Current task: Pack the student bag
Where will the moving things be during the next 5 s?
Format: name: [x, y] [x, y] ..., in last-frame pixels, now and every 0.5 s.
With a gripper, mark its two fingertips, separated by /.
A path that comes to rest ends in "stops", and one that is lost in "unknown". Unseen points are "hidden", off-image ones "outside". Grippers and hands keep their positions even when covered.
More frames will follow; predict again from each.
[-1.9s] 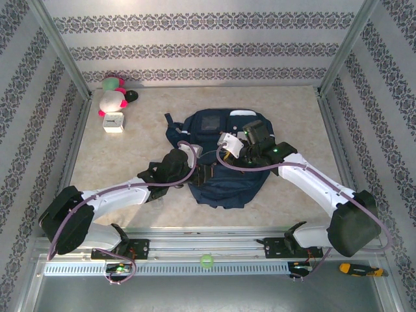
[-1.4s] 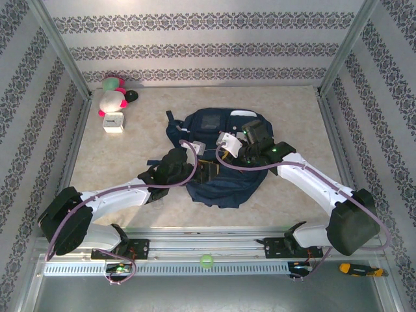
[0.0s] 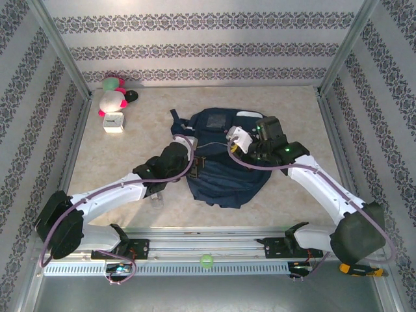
small clear plastic stationery case: [156, 196] [156, 196] [156, 196] [156, 196] [156, 196] [159, 191] [175, 176] [193, 173] [205, 167] [217, 161] [226, 155]
robot's left gripper: [201, 160]/[201, 160] [185, 155]/[185, 155] [161, 162]/[177, 158] [146, 185]/[164, 179] [146, 191]/[160, 187] [150, 189]/[159, 186] [171, 163]/[180, 167] [202, 166]/[203, 177] [222, 155]/[220, 165] [226, 146]/[224, 162] [224, 146]/[223, 159]
robot's right gripper: [230, 152]/[230, 152] [234, 152]/[234, 152] [230, 148]/[230, 147] [227, 148]/[227, 148] [227, 148]/[227, 148] [227, 148]/[228, 148] [229, 142]/[229, 142] [226, 141]/[226, 141] stops

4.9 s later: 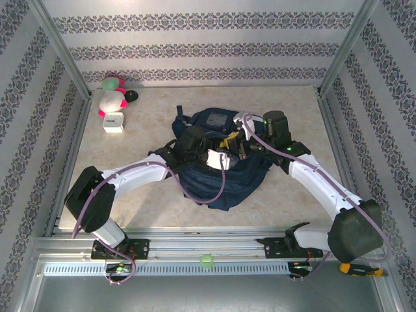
small clear plastic stationery case: [226, 157] [226, 152] [225, 152] [224, 151] [224, 152] [225, 152] [226, 147] [225, 147] [224, 146] hidden hidden
robot's left gripper: [224, 146]/[222, 160] [227, 143]/[226, 152] [212, 149]/[216, 157] [209, 164]/[213, 163] [215, 159]/[218, 156] [222, 154]/[223, 152] [226, 146]/[227, 144] [210, 154]/[214, 151] [178, 151]/[182, 146] [171, 153]/[176, 148] [175, 162]/[183, 155]
robot's right gripper: [225, 140]/[225, 140] [227, 138]/[227, 138] [227, 138]/[227, 137] [227, 137]/[227, 137] [226, 137]/[226, 137] [224, 139]/[225, 138] [224, 139]/[224, 139] [224, 139]/[224, 139] [221, 147]/[221, 146] [216, 174]/[217, 172] [219, 166]/[228, 160]

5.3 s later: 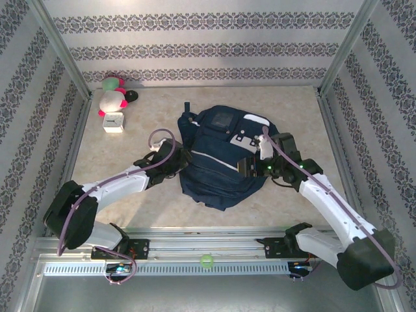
robot's left gripper: [179, 163]/[187, 157] [183, 169]/[187, 165] [167, 151]/[178, 148] [179, 141]/[184, 153] [185, 153]/[184, 166] [188, 157]/[187, 165] [189, 151]/[190, 161] [188, 161]/[189, 164] [188, 158]/[189, 164] [190, 158]/[190, 158] [186, 157]/[186, 157]
robot's right gripper: [239, 166]/[250, 166] [240, 170]/[248, 172] [239, 147]/[249, 142] [220, 174]/[225, 162] [220, 174]/[225, 163] [220, 174]/[225, 163] [220, 173]/[225, 162] [222, 169]/[228, 160] [222, 169]/[228, 159] [223, 168]/[229, 159] [223, 170]/[232, 164]

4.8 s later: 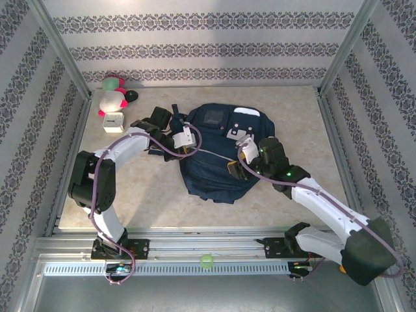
navy blue backpack: [224, 151] [223, 152] [221, 151] [216, 147] [213, 145] [214, 145] [214, 145] [215, 145] stops
robot's left gripper: [186, 155]/[186, 155] [185, 161]/[185, 161] [184, 165]/[184, 165] [187, 170]/[187, 170] [196, 173]/[199, 179] [189, 151]/[191, 170] [193, 153]/[191, 167] [202, 162]/[201, 163] [211, 165]/[211, 165] [213, 165]/[213, 165] [214, 164]/[214, 164]
robot's right gripper: [229, 164]/[238, 157] [217, 173]/[225, 171] [207, 167]/[213, 169] [209, 158]/[213, 160] [213, 155]/[218, 158] [228, 148]/[236, 149] [226, 168]/[234, 169] [243, 157]/[251, 161] [249, 149]/[256, 149] [224, 177]/[232, 175] [220, 172]/[229, 168]

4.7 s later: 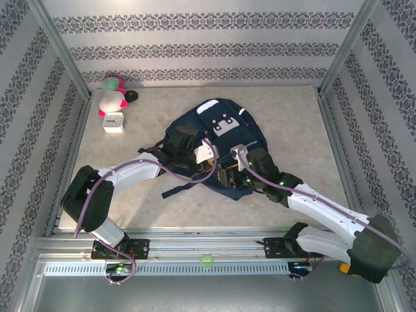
robot's left gripper: [213, 164]/[213, 165] [215, 164]/[215, 164] [216, 161]/[216, 161] [202, 156]/[204, 162] [168, 149]/[181, 148] [176, 158]/[184, 153] [173, 142]/[173, 141] [159, 133]/[171, 131] [183, 151]/[186, 165] [196, 157]/[196, 167] [197, 162]/[197, 162]
robot's right gripper: [219, 174]/[227, 170] [225, 168]/[231, 166] [241, 162]/[241, 162] [238, 165]/[238, 165] [230, 171]/[230, 171] [227, 173]/[227, 173] [211, 178]/[211, 178] [205, 176]/[205, 176] [206, 176]/[206, 176] [205, 175]/[205, 175] [203, 171]/[206, 171]

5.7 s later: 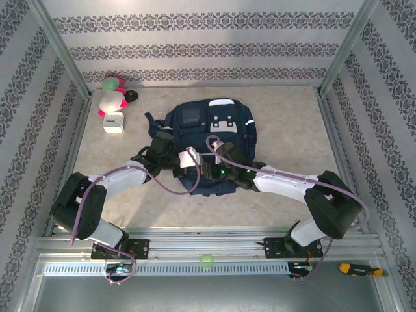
robot's left gripper: [198, 162]/[198, 163] [195, 160]/[195, 161] [189, 156]/[191, 164] [216, 151]/[216, 167] [217, 159]/[217, 160] [213, 162]/[213, 162] [208, 158]/[209, 170] [168, 127]/[186, 132] [171, 160]/[185, 160] [149, 132]/[172, 131] [124, 144]/[149, 145]
robot's right gripper: [204, 168]/[208, 167] [221, 165]/[221, 165] [227, 167]/[227, 167] [226, 167]/[226, 167] [229, 165]/[229, 165] [236, 156]/[236, 156] [241, 149]/[248, 151] [235, 143]/[246, 145] [224, 165]/[234, 168] [250, 134]/[267, 140] [273, 147]/[295, 151]

